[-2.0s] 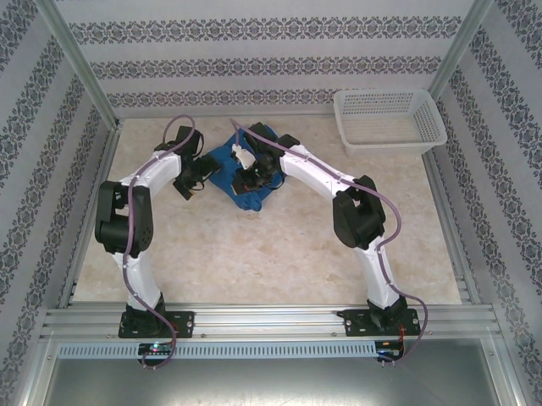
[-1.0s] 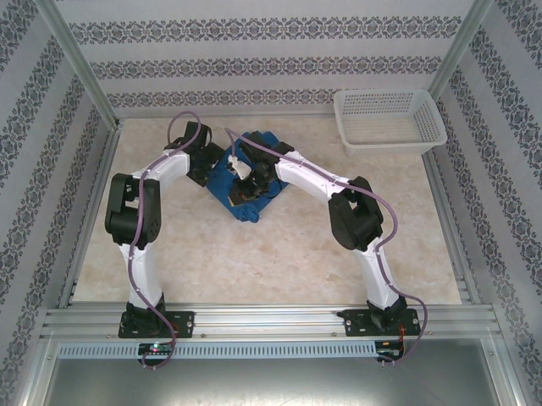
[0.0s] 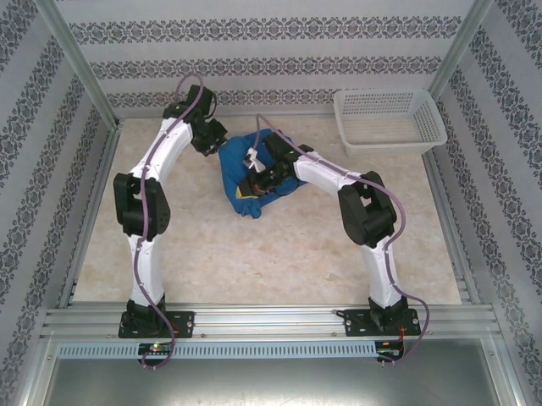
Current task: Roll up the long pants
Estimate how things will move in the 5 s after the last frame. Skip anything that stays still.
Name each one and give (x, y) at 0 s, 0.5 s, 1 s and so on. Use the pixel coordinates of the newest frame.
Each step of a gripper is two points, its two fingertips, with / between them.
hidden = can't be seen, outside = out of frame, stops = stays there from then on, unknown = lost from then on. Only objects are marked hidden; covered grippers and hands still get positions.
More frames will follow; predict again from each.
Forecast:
robot's left gripper: (220, 146)/(221, 145) (225, 166)/(227, 165) (224, 176)/(226, 175) (225, 178)/(227, 177) (210, 173)/(233, 156) (209, 181)/(231, 162) (217, 189)/(239, 173) (229, 177)/(232, 175) (230, 175)/(233, 174) (229, 174)/(231, 172) (217, 176)/(239, 159)
robot's right gripper: (239, 198)/(240, 199) (244, 207)/(266, 207) (233, 223)/(257, 203) (259, 211)/(265, 202) (262, 199)/(265, 197) (244, 199)/(247, 200) (243, 202)/(245, 203) (250, 211)/(274, 210) (241, 225)/(259, 200) (258, 206)/(262, 194) (263, 199)/(266, 195)

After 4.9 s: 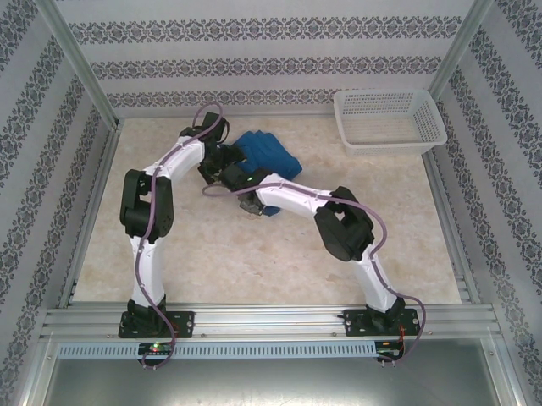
blue long pants: (263, 171) (256, 177) (248, 184) (248, 185) (251, 184) (252, 184) (252, 180) (251, 175) (251, 173) (250, 178) (253, 180)
robot's left gripper: (219, 179)/(240, 163) (212, 172)/(234, 153) (216, 176)/(237, 158) (232, 169)/(235, 167) (230, 171)/(233, 168) (229, 173)/(233, 169) (228, 173)/(232, 170) (222, 162)/(243, 143) (224, 172)/(244, 153) (229, 175)/(248, 157) (246, 168)/(251, 164)
robot's right gripper: (263, 199)/(265, 196) (258, 198)/(261, 197) (243, 207)/(246, 207) (254, 211)/(271, 212) (234, 216)/(259, 195) (249, 213)/(263, 190) (262, 194)/(263, 192) (266, 190)/(271, 187) (251, 193)/(255, 194) (251, 197)/(255, 199) (254, 197)/(264, 201)

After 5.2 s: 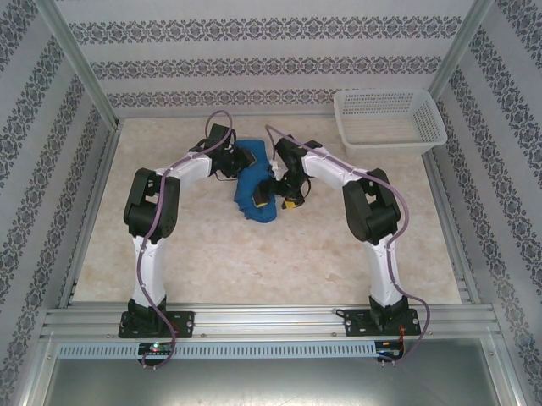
blue long pants: (256, 180) (258, 180) (259, 178) (262, 175) (265, 171) (260, 165) (259, 153) (264, 155) (280, 131) (329, 100) (376, 106)
robot's left gripper: (247, 168)/(252, 163) (247, 168)/(252, 163) (248, 168)/(252, 162) (249, 167)/(253, 160) (251, 139)/(263, 116) (235, 134)/(246, 110) (234, 146)/(247, 123) (234, 155)/(246, 131) (235, 154)/(247, 130) (236, 154)/(247, 130) (231, 156)/(244, 131)
robot's right gripper: (259, 206)/(283, 208) (239, 198)/(267, 185) (251, 196)/(273, 178) (261, 189)/(264, 187) (268, 185)/(271, 185) (264, 178)/(266, 179) (265, 156)/(267, 158) (272, 172)/(274, 174) (287, 139)/(289, 141) (329, 84)/(332, 86) (377, 125)/(379, 128)

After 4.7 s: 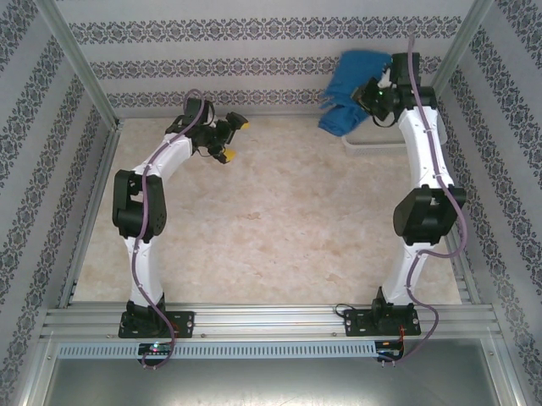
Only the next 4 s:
blue long pants: (356, 90) (390, 116) (403, 106) (379, 121) stops
robot's left gripper: (235, 152)/(247, 128) (230, 160)/(243, 135) (233, 155)/(247, 132) (229, 157)/(242, 133) (226, 143)/(238, 120) (153, 150)/(182, 143) (147, 203)/(175, 197) (160, 196)/(189, 195) (160, 193)/(189, 193)
robot's right gripper: (355, 98)/(358, 101) (383, 119)/(385, 122) (394, 104)/(395, 107) (368, 115)/(370, 119) (370, 99)/(388, 121) (365, 143)/(396, 151) (358, 189)/(388, 192) (348, 187)/(377, 187) (350, 184)/(378, 183)

